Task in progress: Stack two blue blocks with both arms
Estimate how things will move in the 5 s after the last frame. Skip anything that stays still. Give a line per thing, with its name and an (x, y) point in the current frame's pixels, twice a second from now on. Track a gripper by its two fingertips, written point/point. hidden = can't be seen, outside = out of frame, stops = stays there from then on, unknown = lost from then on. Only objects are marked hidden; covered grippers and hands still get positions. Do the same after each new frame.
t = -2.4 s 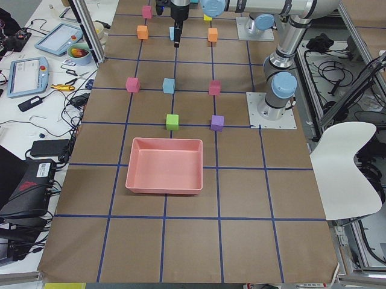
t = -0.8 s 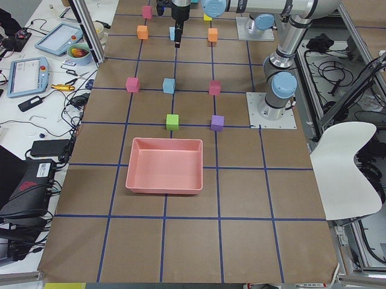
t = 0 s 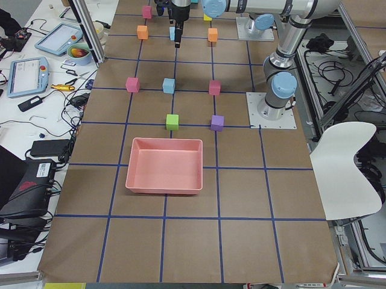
light blue block: (174, 34) (174, 34) (171, 33) (168, 33) (167, 45) (169, 51) (171, 56) (171, 57) hidden hidden hidden
left gripper: (171, 23)/(172, 19) (173, 33)/(173, 29) (170, 34)/(171, 31) (167, 34)/(167, 31) (166, 46)/(166, 42) (167, 53)/(167, 49) (170, 58)/(170, 54) stops
right gripper: (177, 48)/(177, 42) (177, 48)/(177, 42) (177, 48)/(177, 42) (177, 48)/(177, 42) (177, 48)/(177, 42) (177, 48)/(177, 42) (177, 48)/(177, 42) (176, 49)/(177, 43) (172, 60)/(173, 54) (168, 74)/(169, 68) (165, 87)/(165, 81)

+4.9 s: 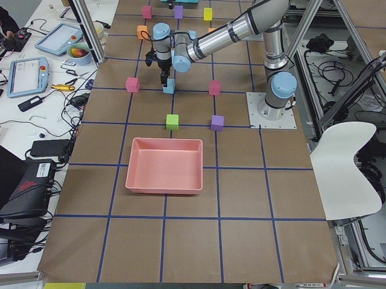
light blue block: (169, 85) (167, 83) (166, 80) (167, 68) (168, 56) (169, 46) stops
left gripper: (170, 59)/(170, 55) (170, 59)/(170, 55) (170, 59)/(170, 55) (168, 49)/(168, 45) (166, 40)/(166, 36) (164, 33)/(164, 28) (165, 33)/(165, 28) (165, 33)/(165, 28) (165, 33)/(165, 28) outside outside
right gripper: (165, 87)/(165, 81) (164, 85)/(165, 79) (163, 83)/(164, 77) (165, 71)/(165, 65) (166, 59)/(166, 54) (167, 50)/(167, 44) (167, 50)/(168, 45) (167, 51)/(168, 45) (168, 49)/(169, 44) (170, 43)/(171, 38) (172, 37)/(172, 32)

